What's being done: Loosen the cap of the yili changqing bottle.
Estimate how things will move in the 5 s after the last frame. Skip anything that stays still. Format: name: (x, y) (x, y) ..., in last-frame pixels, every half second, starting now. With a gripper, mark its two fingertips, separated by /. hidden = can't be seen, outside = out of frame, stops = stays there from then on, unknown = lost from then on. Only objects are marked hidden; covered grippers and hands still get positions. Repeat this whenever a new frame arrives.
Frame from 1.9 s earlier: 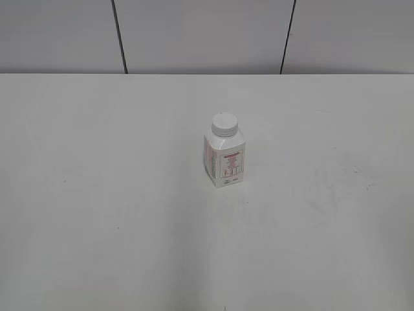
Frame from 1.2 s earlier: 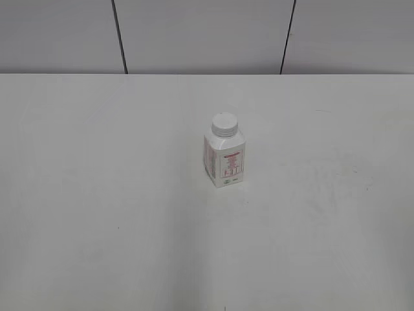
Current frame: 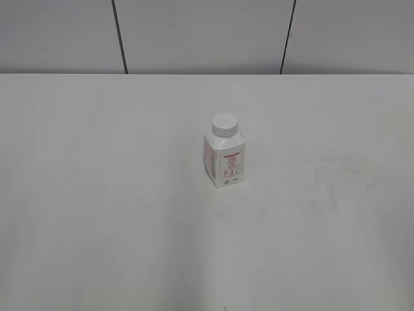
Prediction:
robot's left gripper: outside outside outside outside outside outside/(24, 110) (94, 166)/(111, 185) (122, 157)/(136, 180) (171, 128)/(182, 154) (199, 127)/(210, 151) (211, 125)/(224, 148)

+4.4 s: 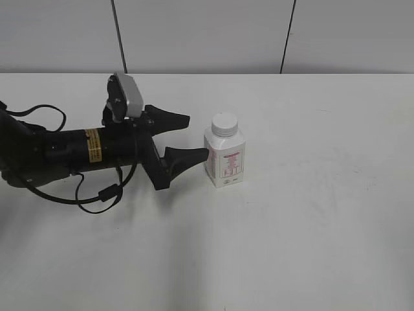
white bottle cap: (224, 122) (226, 121) (225, 122) (224, 121) (224, 121) (226, 124) (228, 128) stops
robot's left gripper: (196, 127)/(208, 151) (209, 124)/(221, 147) (215, 142)/(227, 164) (216, 148)/(225, 164) (217, 149)/(224, 163) (218, 153)/(225, 167) (221, 158)/(227, 172) (222, 159)/(227, 174) stops
robot's right gripper: outside outside outside outside outside outside outside outside outside outside (344, 91)/(375, 89)

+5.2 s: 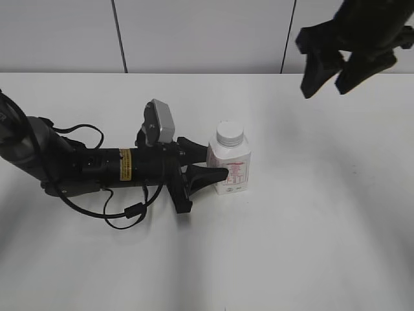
white bottle cap: (230, 131) (231, 132) (231, 133) (231, 133) (231, 133) (231, 133) (231, 133) (230, 134) (228, 128) (226, 106) (241, 90)
robot's right gripper: (307, 94)/(337, 90) (226, 109)/(258, 101) (215, 130)/(246, 121) (215, 138)/(245, 127) (219, 143)/(245, 134) (221, 145)/(243, 137) (227, 147)/(240, 134) (232, 149)/(237, 131) (230, 138)/(234, 121) (227, 120)/(232, 102) (221, 105)/(243, 97)

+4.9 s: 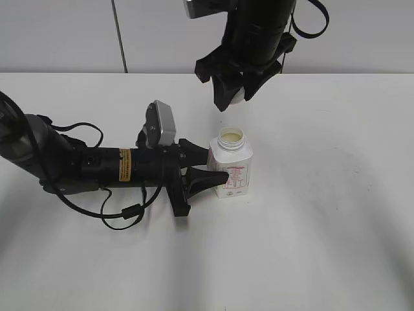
white bottle cap: (232, 94) (286, 72) (325, 108) (320, 163) (311, 176) (306, 181) stops
robot's left gripper: (223, 166)/(227, 180) (223, 166)/(227, 180) (223, 166)/(227, 180) (223, 166)/(227, 180) (223, 166)/(227, 180) (220, 166)/(226, 189) (191, 145)/(198, 172) (123, 97)/(141, 121) (34, 91)/(61, 105) (6, 72)/(36, 82) outside
robot's right gripper: (222, 106)/(242, 97) (263, 80)/(286, 74) (324, 120)/(348, 116) (307, 178)/(328, 175) (298, 182)/(319, 179) (292, 181)/(324, 178) (293, 164)/(326, 161) (296, 125)/(330, 122) (310, 90)/(346, 84) (355, 72)/(395, 67) (378, 56)/outside

